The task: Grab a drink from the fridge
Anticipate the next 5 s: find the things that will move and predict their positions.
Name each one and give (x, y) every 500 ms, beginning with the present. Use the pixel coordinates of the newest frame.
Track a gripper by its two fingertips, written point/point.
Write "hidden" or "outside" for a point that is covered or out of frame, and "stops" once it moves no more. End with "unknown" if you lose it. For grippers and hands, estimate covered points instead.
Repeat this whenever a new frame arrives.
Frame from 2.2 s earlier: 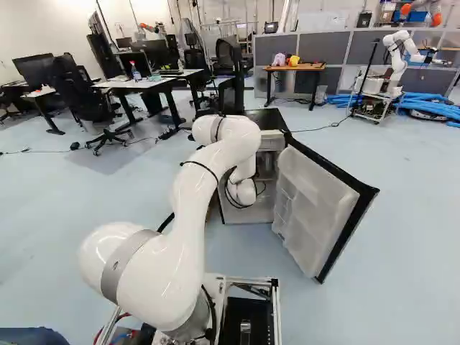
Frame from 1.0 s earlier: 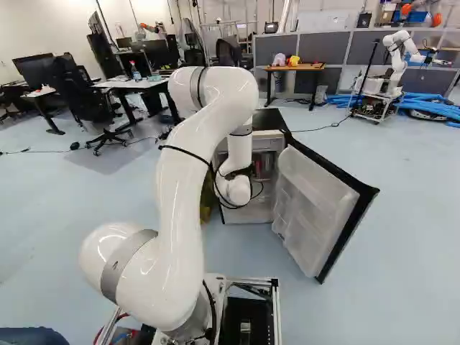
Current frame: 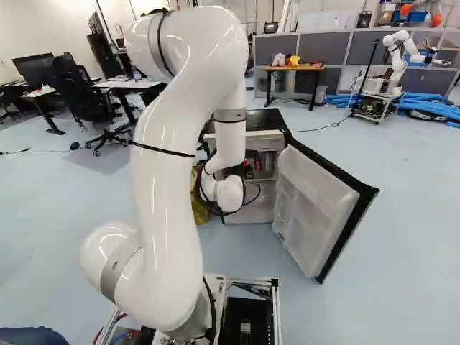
red soda can: (245, 167) (244, 166) (243, 161) (241, 157) (241, 153) (241, 149) (240, 144) (239, 139) (239, 128) (239, 122) (239, 116)
robot gripper: (240, 169)/(250, 168) (238, 167)/(249, 167) (237, 163)/(248, 162) (236, 159)/(247, 158) (235, 155)/(247, 155) (235, 151)/(247, 150) (234, 146)/(247, 145) (234, 141)/(246, 140) (234, 130)/(246, 129) (233, 123)/(245, 123) (233, 117)/(245, 117)

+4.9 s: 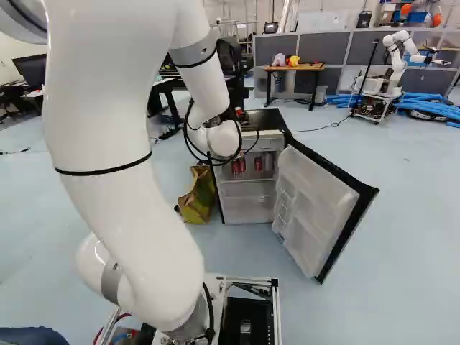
robot gripper: (233, 118)/(245, 117) (232, 116)/(244, 115) (232, 115)/(243, 114) (230, 115)/(242, 114) (229, 114)/(240, 114) (227, 114)/(238, 114) (226, 115)/(237, 114) (224, 115)/(238, 114) (221, 115)/(241, 114) (217, 114)/(243, 114) (215, 115)/(242, 115)

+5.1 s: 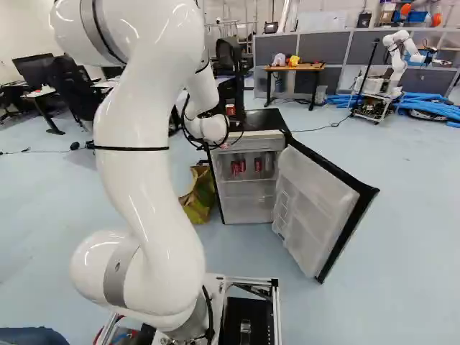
robot gripper: (214, 116)/(241, 115) (214, 116)/(244, 115) (222, 119)/(254, 119) (234, 121)/(268, 124) (251, 124)/(285, 129) (264, 126)/(297, 133) (277, 128)/(309, 136) (290, 132)/(322, 141) (300, 135)/(333, 147) (310, 138)/(344, 151) (315, 139)/(350, 153)

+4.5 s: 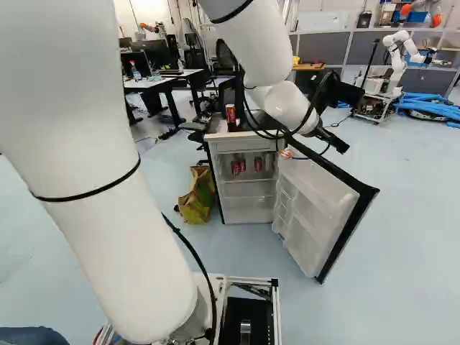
mini fridge door: (321, 208) (321, 208) (321, 208) (321, 208) (321, 208) (321, 208) (321, 208) (320, 209) (319, 209) (315, 210) (310, 212)
robot gripper: (310, 138)/(344, 151) (315, 139)/(350, 153) (319, 140)/(355, 154) (323, 141)/(361, 156) (324, 143)/(359, 160) (323, 146)/(356, 165) (320, 150)/(348, 171) (316, 153)/(344, 174) (314, 153)/(342, 175) (312, 154)/(340, 176) (310, 155)/(336, 178)

